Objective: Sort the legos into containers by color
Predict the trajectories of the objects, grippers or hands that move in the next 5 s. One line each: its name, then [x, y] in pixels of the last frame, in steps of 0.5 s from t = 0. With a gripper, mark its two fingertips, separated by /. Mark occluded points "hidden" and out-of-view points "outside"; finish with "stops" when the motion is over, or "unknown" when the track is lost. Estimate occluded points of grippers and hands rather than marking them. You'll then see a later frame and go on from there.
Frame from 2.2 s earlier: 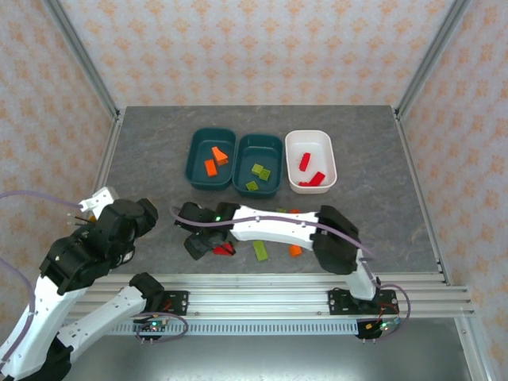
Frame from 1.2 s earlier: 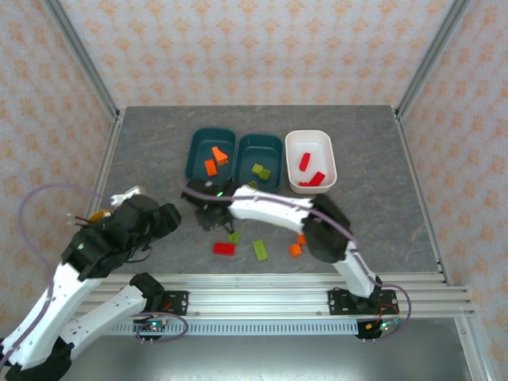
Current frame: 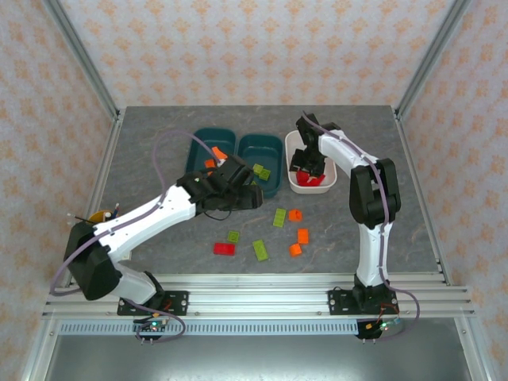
small orange lego brick: [295, 215] [296, 215] [296, 215] hidden hidden hidden hidden [200, 169] [199, 174] stops
robot's left gripper: [237, 200]/[257, 198] [268, 201]/[287, 193] [292, 221]/[304, 203] [296, 223]/[303, 206] [293, 222]/[297, 213] [289, 211]/[293, 204] [212, 168]/[220, 163] [195, 169]/[202, 168] [193, 171]/[204, 170] [192, 163]/[208, 161] [183, 179]/[206, 171]
robot's right gripper: [296, 172]/[310, 176] [312, 156]/[329, 161] [330, 193]/[349, 199] [334, 199]/[353, 205] [333, 200]/[352, 206] [333, 199]/[352, 205] [293, 190]/[311, 192] [268, 185]/[285, 186] [266, 187]/[284, 188] [272, 193]/[291, 195] [273, 215]/[290, 216]

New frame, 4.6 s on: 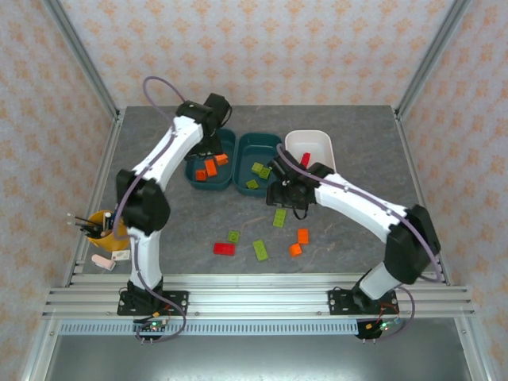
long green lego brick: [279, 217] [279, 217] [279, 217] [271, 204] [261, 187] [251, 171] [248, 168] stops
orange lego brick: [302, 236] [302, 236] [302, 236] [302, 236] [302, 236] [302, 236] [302, 236] [302, 236] [302, 236] [301, 236] [292, 220]
robot's left gripper: [191, 157]/[211, 154] [183, 190]/[207, 182] [179, 198]/[202, 189] [182, 204]/[204, 195] [187, 199]/[209, 190] [187, 197]/[209, 188] [192, 201]/[214, 194] [219, 206]/[240, 202] [274, 225]/[295, 228] [292, 236]/[310, 239] [293, 234]/[301, 235]
robot's right gripper: [273, 199]/[292, 201] [273, 216]/[289, 218] [275, 219]/[286, 221] [278, 216]/[285, 217] [253, 166]/[259, 167] [247, 166]/[254, 167] [243, 166]/[256, 168] [271, 167]/[285, 168] [321, 219]/[339, 225] [341, 229]/[359, 237] [341, 227]/[358, 235]

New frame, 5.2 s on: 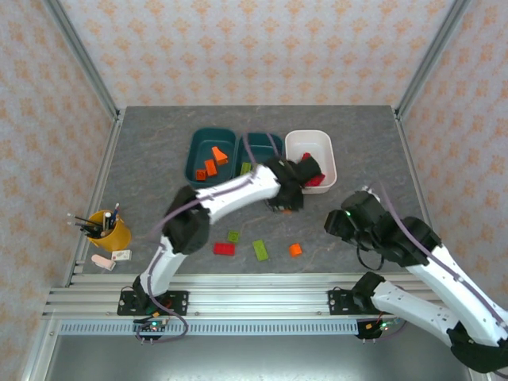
orange lego brick: [287, 209] [219, 144] [211, 149] [207, 154] stops
long red lego brick: [224, 249] [224, 249] [224, 249] [224, 249] [224, 249] [224, 249] [224, 249] [225, 250] [246, 210] [291, 167] [315, 160]
robot's left gripper: [282, 207]/[290, 208] [215, 145]/[222, 142] [202, 149]/[209, 146] [199, 154]/[209, 150] [194, 154]/[209, 149] [152, 170]/[172, 156] [118, 205]/[140, 184] [124, 202]/[147, 182] [159, 202]/[180, 187] [216, 209]/[238, 200] [235, 199]/[258, 192]
robot's right gripper: [331, 221]/[348, 228] [249, 186]/[266, 187] [229, 183]/[245, 183] [231, 188]/[247, 189] [231, 199]/[247, 195] [213, 255]/[224, 240] [215, 257]/[224, 240] [222, 255]/[226, 245] [228, 222]/[234, 216] [298, 154]/[306, 154] [314, 156]/[321, 157]

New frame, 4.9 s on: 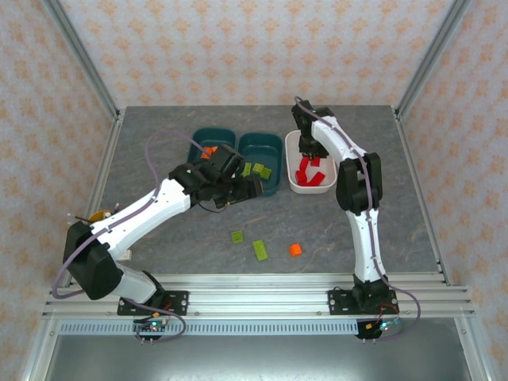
small orange lego brick: [295, 249] [295, 249] [295, 249] hidden hidden hidden hidden [219, 166] stops
robot's left gripper: [234, 198]/[257, 191] [238, 200]/[261, 195] [275, 220]/[296, 227] [289, 243]/[305, 261] [292, 248]/[299, 258] [277, 214]/[284, 218] [214, 162]/[222, 160] [214, 170]/[222, 167] [214, 170]/[227, 165] [192, 160]/[211, 151] [159, 225]/[180, 212]
robot's right gripper: [313, 156]/[320, 156] [306, 153]/[320, 154] [321, 173]/[338, 178] [353, 208]/[371, 219] [363, 215]/[380, 228] [339, 199]/[355, 210] [279, 166]/[295, 174] [251, 168]/[267, 173] [253, 170]/[269, 175] [238, 215]/[256, 211] [230, 240]/[248, 235]

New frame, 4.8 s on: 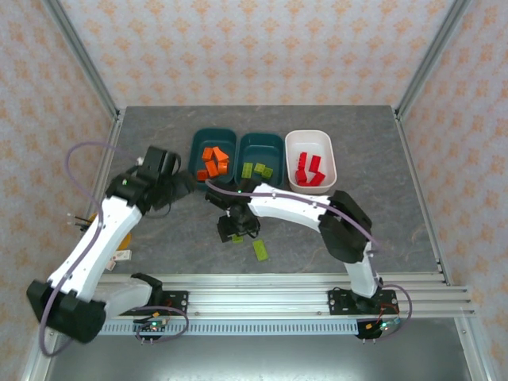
small green lego brick: [237, 237] [237, 236] [240, 223] [256, 162] [260, 155] stops
long green lego brick: [260, 250] [260, 250] [260, 250] [260, 250] [260, 250] [260, 250] [260, 250] [260, 250] [260, 248] [264, 213] [268, 177]
robot's left gripper: [167, 196]/[188, 184] [154, 230]/[176, 218] [166, 225]/[187, 213] [194, 197]/[214, 187] [196, 190]/[216, 180] [193, 200]/[215, 192] [191, 232]/[212, 225] [190, 231]/[211, 224] [190, 230]/[210, 223] [189, 193]/[210, 184] [193, 181]/[214, 172]
robot's right gripper: [229, 237]/[246, 231] [232, 241]/[245, 237] [237, 231]/[245, 229] [255, 154]/[263, 155] [255, 156]/[266, 157] [250, 152]/[266, 153] [256, 245]/[273, 238] [254, 251]/[267, 246] [256, 248]/[264, 244] [258, 170]/[266, 169] [267, 151]/[273, 151]

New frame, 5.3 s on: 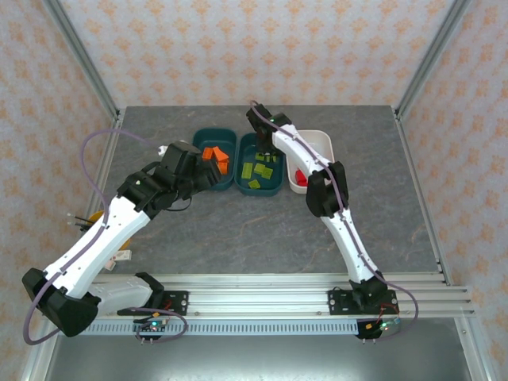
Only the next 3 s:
robot's left gripper: [192, 181]/[213, 171] [185, 180]/[211, 169] [167, 175]/[199, 164] [137, 187]/[168, 180] [145, 184]/[173, 179] [145, 185]/[173, 180] [145, 181]/[172, 175]
robot's right gripper: [267, 151]/[276, 151] [263, 139]/[279, 140] [320, 130]/[354, 138] [359, 176]/[390, 186] [352, 181]/[380, 189] [347, 178]/[373, 186] [344, 176]/[371, 183]

